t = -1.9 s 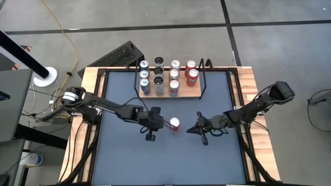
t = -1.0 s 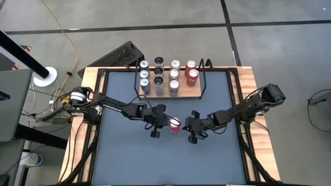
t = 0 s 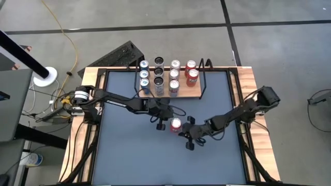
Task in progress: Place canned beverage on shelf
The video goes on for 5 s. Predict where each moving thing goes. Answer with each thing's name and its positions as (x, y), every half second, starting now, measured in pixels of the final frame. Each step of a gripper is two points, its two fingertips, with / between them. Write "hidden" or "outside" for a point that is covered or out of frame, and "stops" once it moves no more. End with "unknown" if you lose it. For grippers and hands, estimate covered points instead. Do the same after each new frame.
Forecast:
red beverage can: (176, 126) (176, 125) (176, 125) (176, 125) (177, 124) (178, 123) (182, 120) (189, 118) stops
robot's left gripper: (174, 117)/(174, 117) (168, 119)/(168, 119) (168, 121)/(167, 125) (174, 116)/(173, 129) (179, 117)/(177, 131) (179, 118)/(178, 129) (185, 114)/(184, 124) (194, 112)/(192, 121) (196, 110)/(192, 123) (179, 98)/(178, 113) (147, 104)/(148, 119)
robot's right gripper: (178, 135)/(178, 135) (189, 133)/(189, 133) (198, 133)/(198, 133) (198, 134)/(198, 134) (197, 134)/(197, 134) (197, 134)/(197, 134) (197, 134)/(197, 134) (197, 128)/(197, 128) (199, 127)/(199, 127) (198, 126)/(198, 126) (195, 120)/(195, 117)

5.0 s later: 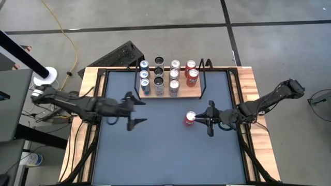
red beverage can: (190, 119) (190, 119) (190, 119) (190, 119) (190, 119) (190, 119) (190, 119) (189, 119) (187, 107) (189, 94) (190, 88)
robot's left gripper: (147, 104)/(148, 119) (131, 102)/(131, 115) (128, 103)/(128, 116) stops
robot's right gripper: (195, 120)/(195, 117) (192, 120)/(194, 111) (190, 120)/(192, 109) (190, 121)/(192, 110) (188, 120)/(190, 109) (187, 121)/(190, 110) (188, 122)/(190, 111) (188, 121)/(191, 112) (184, 111)/(188, 102) (185, 92)/(190, 84) (187, 88)/(192, 81)

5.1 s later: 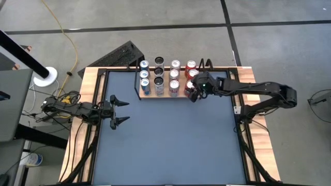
robot's right gripper: (186, 88)/(192, 81) (186, 87)/(191, 80) (187, 88)/(194, 81) (187, 89)/(195, 80) (188, 89)/(194, 78) (183, 96)/(186, 87) (186, 86)/(186, 86) (186, 86)/(186, 86) (191, 108)/(191, 108) (201, 125)/(201, 125) (199, 115)/(199, 115)

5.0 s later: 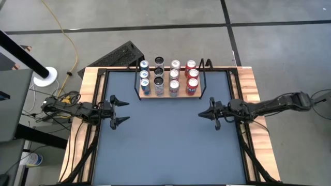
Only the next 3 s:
robot's right gripper: (199, 115)/(199, 115) (201, 108)/(201, 108) (200, 110)/(200, 110) (201, 112)/(201, 112) stops

